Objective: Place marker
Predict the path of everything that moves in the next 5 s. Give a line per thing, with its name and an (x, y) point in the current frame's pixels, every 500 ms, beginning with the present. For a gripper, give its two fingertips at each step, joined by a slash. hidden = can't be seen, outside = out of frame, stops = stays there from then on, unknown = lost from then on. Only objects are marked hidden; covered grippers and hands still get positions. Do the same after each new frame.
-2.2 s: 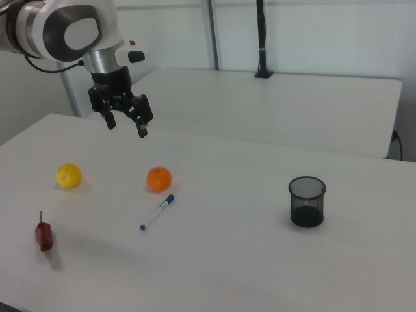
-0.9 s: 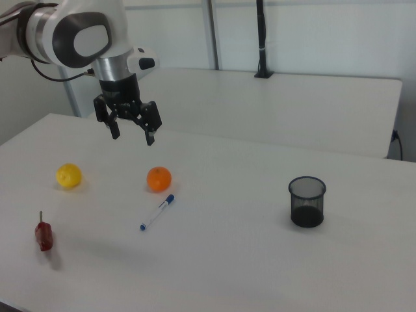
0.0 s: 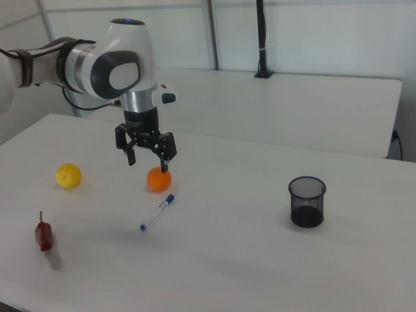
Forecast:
blue and white marker: (157, 213) (157, 213) (157, 213) (158, 213) (159, 213) (160, 213) (160, 211) (157, 200) (153, 181) (147, 152) (192, 128)
gripper: (166, 172)/(136, 165) (170, 183)/(142, 177) (175, 195)/(151, 188) (177, 207)/(157, 200) (177, 211)/(159, 205) (172, 214)/(163, 211) (169, 213)/(165, 212) (168, 206)/(164, 205) (164, 181)/(159, 180) (156, 150)/(152, 149) (180, 124)/(176, 122)

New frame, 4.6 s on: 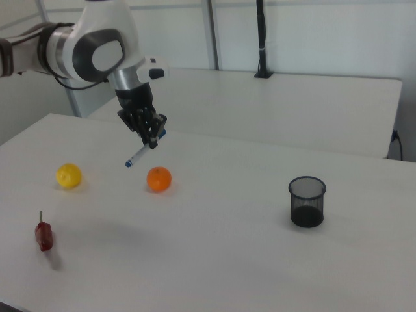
blue and white marker: (146, 148) (199, 125) (248, 111) (284, 130) (314, 149) (313, 172) (313, 177) (314, 186) (314, 197) stops
gripper: (155, 146)/(151, 145) (188, 120)/(183, 118) (267, 102)/(263, 100) (314, 121)/(309, 119) (322, 146)/(318, 144) (323, 169)/(318, 167) (322, 171)/(318, 168) (323, 169)/(315, 166) (329, 171)/(304, 159) (337, 144)/(310, 132) (304, 128)/(278, 112)

